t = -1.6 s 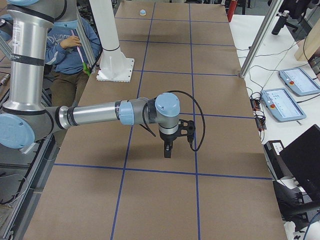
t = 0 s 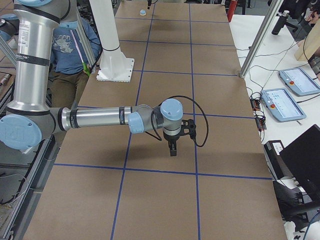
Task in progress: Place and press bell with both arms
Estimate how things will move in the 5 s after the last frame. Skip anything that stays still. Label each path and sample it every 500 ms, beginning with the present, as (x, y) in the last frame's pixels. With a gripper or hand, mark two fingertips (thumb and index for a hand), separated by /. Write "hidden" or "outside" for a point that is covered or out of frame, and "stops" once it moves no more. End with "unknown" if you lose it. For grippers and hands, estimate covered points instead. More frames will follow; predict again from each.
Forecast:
small blue and white bell: (143, 13) (143, 13) (143, 13) (143, 13) (143, 13) (143, 13) (143, 13) (144, 13) (147, 15) (162, 23) (170, 37)
robot's left gripper: (147, 6)/(147, 10) (144, 8)/(144, 11) (144, 10)/(143, 14) (143, 11)/(142, 15) (142, 11)/(141, 15) (142, 12)/(141, 15) (142, 13)/(141, 15) (143, 14)/(142, 16) (146, 15)/(145, 17) (160, 23)/(160, 25) (173, 38)/(174, 41)
robot's right gripper: (171, 137)/(173, 153) (170, 136)/(173, 152) (171, 135)/(174, 151) (172, 135)/(174, 151) (172, 135)/(174, 150) (171, 135)/(174, 150) (171, 135)/(174, 150) (171, 133)/(174, 149) (171, 132)/(174, 147) (172, 127)/(174, 143) (173, 126)/(175, 141)

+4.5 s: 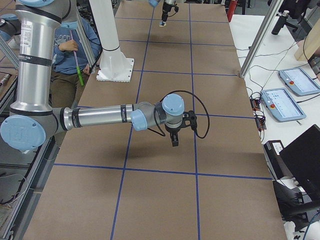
small blue and white bell: (162, 23) (171, 38) (178, 53) (177, 59) (176, 65) (175, 69) (174, 71) stops
human hand on the left: (75, 41)/(78, 45) (75, 41)/(78, 45) (75, 41)/(78, 45) (75, 40)/(78, 45) (75, 40)/(78, 44) (74, 39)/(77, 43) (74, 38)/(77, 42) outside (27, 17)/(20, 12) (27, 19)/(22, 14) (27, 21)/(24, 17)
human hand on the right: (87, 70)/(90, 74) (87, 70)/(90, 74) (87, 69)/(89, 74) (85, 69)/(87, 74) (83, 69)/(84, 74) (82, 68)/(83, 74) stops
robot's left gripper: (161, 24)/(161, 26) (173, 39)/(175, 42) (177, 53)/(178, 57) (177, 63)/(178, 68) (175, 66)/(176, 71) (174, 68)/(174, 73) (173, 69)/(173, 74) (174, 68)/(174, 75) (177, 62)/(177, 68) (180, 44)/(180, 49) (179, 33)/(178, 37)
robot's right gripper: (172, 127)/(174, 143) (173, 126)/(175, 141) (175, 126)/(177, 141) (175, 125)/(177, 141) (174, 125)/(177, 141) (174, 125)/(177, 141) (174, 125)/(177, 141) (174, 126)/(176, 141) (183, 112)/(184, 126) (186, 86)/(186, 97) (179, 69)/(177, 76)

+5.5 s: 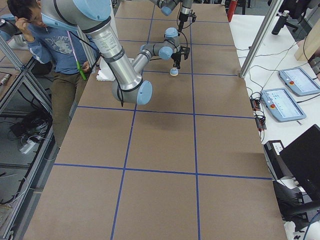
human hand on the left: (27, 24)/(27, 19) (23, 17)/(18, 13) (24, 16)/(18, 12) (25, 16)/(19, 11) (26, 16)/(20, 11) (25, 16)/(20, 12) (25, 16)/(20, 12) (25, 16)/(19, 13) outside outside outside
robot's left gripper: (178, 33)/(177, 36) (178, 33)/(177, 37) (178, 33)/(177, 37) (178, 33)/(177, 37) (178, 32)/(177, 36) (179, 29)/(178, 33) (180, 17)/(178, 20) (179, 2)/(177, 5) outside stops
robot's right gripper: (178, 69)/(178, 69) (176, 68)/(176, 68) (174, 69)/(174, 69) (173, 69)/(173, 69) (175, 67)/(175, 67) (179, 84)/(179, 84) (184, 117)/(184, 117) (181, 144)/(181, 145) (179, 141)/(181, 155) (181, 138)/(185, 154) (181, 138)/(185, 154)

